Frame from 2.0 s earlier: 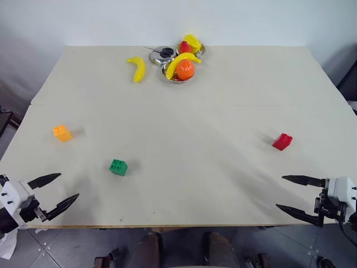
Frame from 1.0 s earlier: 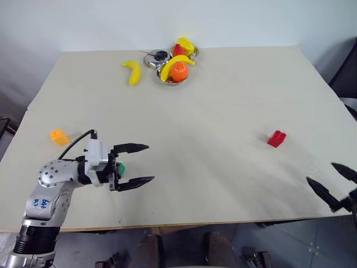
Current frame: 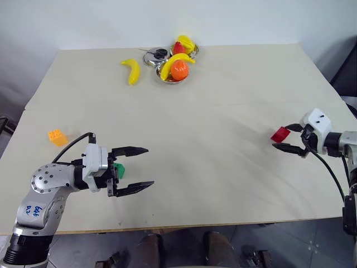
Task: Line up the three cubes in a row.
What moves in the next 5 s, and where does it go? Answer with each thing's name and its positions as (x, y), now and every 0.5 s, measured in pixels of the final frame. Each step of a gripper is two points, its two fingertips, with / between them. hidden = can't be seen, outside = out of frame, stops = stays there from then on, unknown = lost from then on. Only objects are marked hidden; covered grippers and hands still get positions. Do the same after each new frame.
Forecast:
red cube: (280, 135) (278, 136) (277, 136) (276, 135) (276, 137) (277, 139) (277, 142) (262, 140) (243, 138) (221, 142) (216, 153)
right gripper: (284, 127)/(272, 145) (280, 126)/(268, 145) (281, 130)/(272, 143) (276, 131)/(272, 133) (280, 131)/(275, 137) (288, 130)/(281, 143) (296, 130)/(287, 150) (271, 130)/(266, 146) (244, 130)/(243, 143) (215, 136)/(216, 146) (210, 147)/(212, 158)

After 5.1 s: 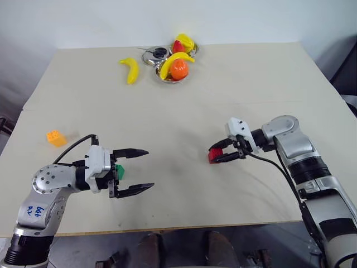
green cube: (117, 172) (117, 171) (117, 170) (115, 172) (121, 172) (163, 163) (190, 160) (189, 156) (184, 156) (182, 157) (180, 157)
left gripper: (149, 152)/(155, 184) (107, 165)/(118, 190) (38, 188)/(59, 202) (66, 175)/(80, 194) (119, 156)/(123, 179) (161, 154)/(163, 169) (188, 153)/(189, 166) (187, 150)/(187, 162) (179, 149)/(180, 163) (150, 147)/(155, 168) (62, 161)/(84, 174)
right gripper: (209, 150)/(211, 161) (218, 146)/(221, 169) (233, 143)/(235, 173) (243, 146)/(243, 177) (253, 152)/(251, 183) (267, 160)/(262, 191) (276, 164)/(268, 194) (278, 165)/(269, 194) (278, 164)/(269, 193) (271, 155)/(262, 184) (258, 141)/(249, 168)

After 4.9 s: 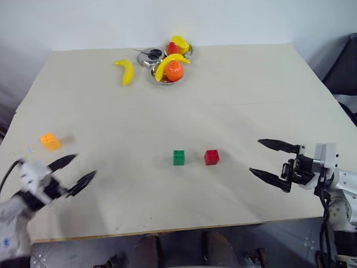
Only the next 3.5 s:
orange cube: (51, 142) (58, 137) (57, 138) (59, 137) (77, 126) (116, 134) (144, 153) (152, 156)
left gripper: (78, 154)/(96, 171) (21, 176)/(50, 176) (44, 148)/(71, 143) (46, 136)/(72, 132) (67, 123)/(87, 120) (114, 127)/(126, 136) (151, 149)/(152, 159) (160, 151)/(160, 162)
right gripper: (258, 141)/(249, 169) (257, 140)/(248, 168) (252, 142)/(244, 170) (250, 146)/(243, 173) (255, 148)/(246, 175) (271, 154)/(261, 181) (283, 159)/(272, 188) (282, 159)/(271, 187)

